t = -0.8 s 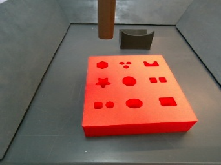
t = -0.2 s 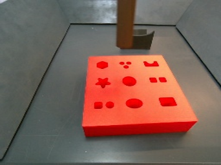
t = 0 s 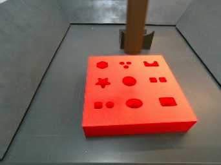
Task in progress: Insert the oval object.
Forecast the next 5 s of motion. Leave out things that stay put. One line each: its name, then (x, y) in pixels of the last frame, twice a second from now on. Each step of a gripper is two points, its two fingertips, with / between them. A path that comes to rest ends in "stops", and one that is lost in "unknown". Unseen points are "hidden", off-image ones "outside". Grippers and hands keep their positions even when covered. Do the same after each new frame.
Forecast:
brown oval peg: (136, 25) (152, 30) (156, 35) (156, 45) (153, 53) (148, 60) (146, 70) (143, 72) (141, 75) (143, 83) (145, 88)
gripper: outside outside outside (175, 22)/(147, 22) (172, 29)/(144, 29) (164, 41)/(138, 41) (162, 51)/(137, 50) (159, 53)/(134, 52) (156, 57)/(132, 56) (157, 74)/(135, 73) (159, 80)/(137, 78)

